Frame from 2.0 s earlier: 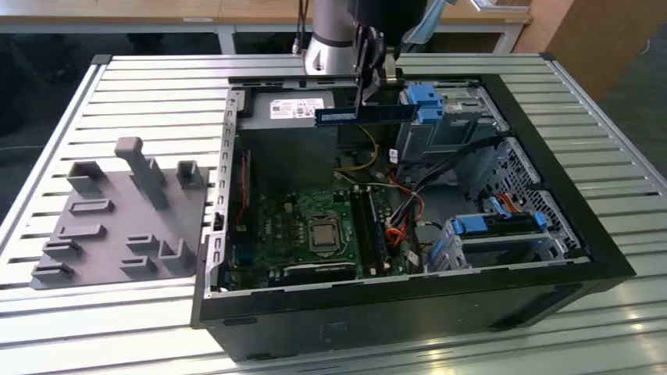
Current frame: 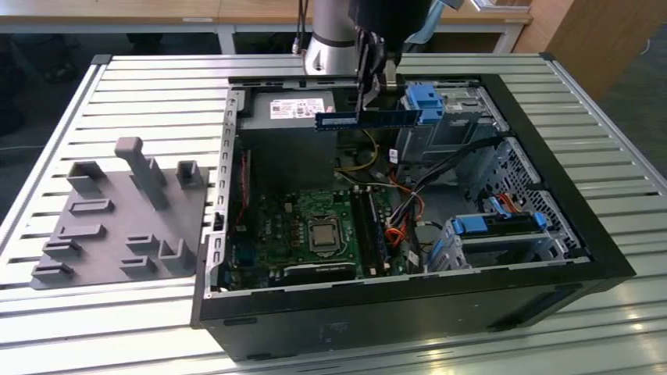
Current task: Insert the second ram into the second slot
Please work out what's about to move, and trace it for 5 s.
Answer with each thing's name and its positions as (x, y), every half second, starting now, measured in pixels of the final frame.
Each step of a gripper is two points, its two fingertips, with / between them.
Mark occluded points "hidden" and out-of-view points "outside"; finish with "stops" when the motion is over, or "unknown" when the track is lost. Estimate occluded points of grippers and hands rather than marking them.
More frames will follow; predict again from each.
blue RAM stick: (368, 120) (368, 121) (368, 122) (368, 124) (369, 126) (369, 128) (369, 130) (370, 132) (370, 134) stops
gripper: (366, 118)/(366, 120) (366, 119)/(366, 121) (366, 120)/(366, 122) (366, 122)/(366, 124) (366, 123)/(366, 126) (367, 125)/(366, 127) (367, 125)/(366, 127) (367, 130)/(367, 132) stops

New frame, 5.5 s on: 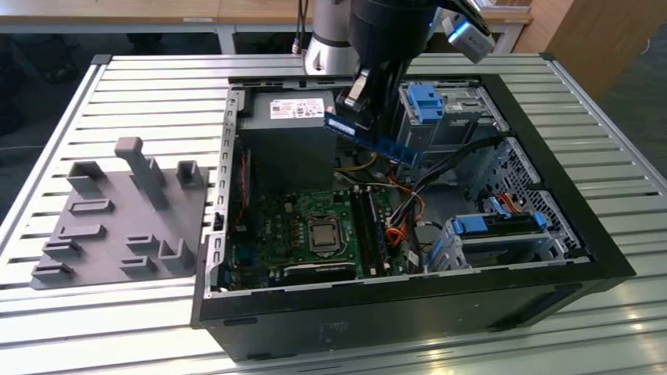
blue RAM stick: (371, 140) (372, 142) (372, 144) (371, 148) (370, 151) (370, 154) (370, 156) (370, 159) (370, 161) (370, 166) (370, 175)
gripper: (368, 136)/(367, 138) (368, 137)/(367, 139) (368, 139)/(366, 140) (368, 140)/(366, 142) (369, 142)/(366, 143) (369, 144)/(366, 145) (369, 145)/(366, 146) (369, 147)/(366, 148) (369, 149)/(366, 149) (369, 152)/(366, 152) (368, 157)/(366, 158)

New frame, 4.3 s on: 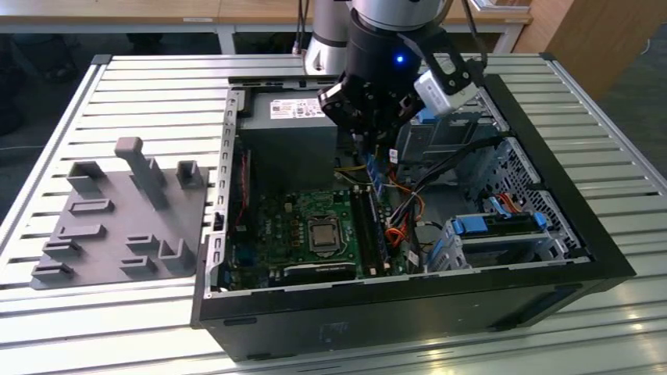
blue RAM stick: (370, 162) (370, 172) (370, 181) (370, 190) (370, 199) (370, 202) (370, 203) (370, 206) (370, 210) (370, 214) (371, 217)
gripper: (369, 150)/(366, 150) (368, 154)/(365, 155) (369, 162)/(366, 162) (368, 168)/(365, 168) (368, 172)/(365, 172) (367, 175)/(364, 175) (367, 176)/(365, 176) (368, 179)/(365, 180) (367, 185)/(365, 185) (368, 193)/(365, 193) (369, 196)/(366, 197)

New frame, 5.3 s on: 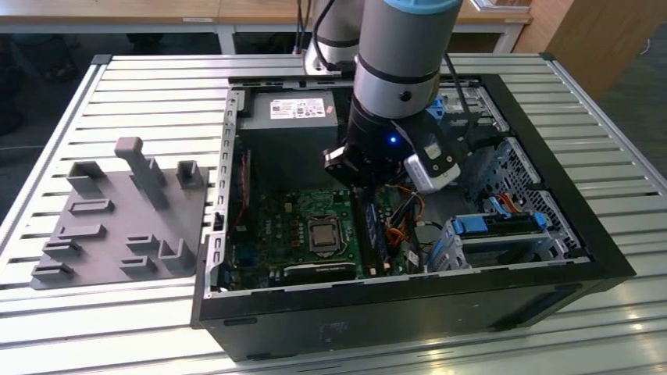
gripper: (369, 199)/(366, 199) (368, 202)/(365, 202) (368, 207)/(365, 207) (368, 207)/(365, 207) (367, 211)/(365, 211) (367, 214)/(365, 214) stops

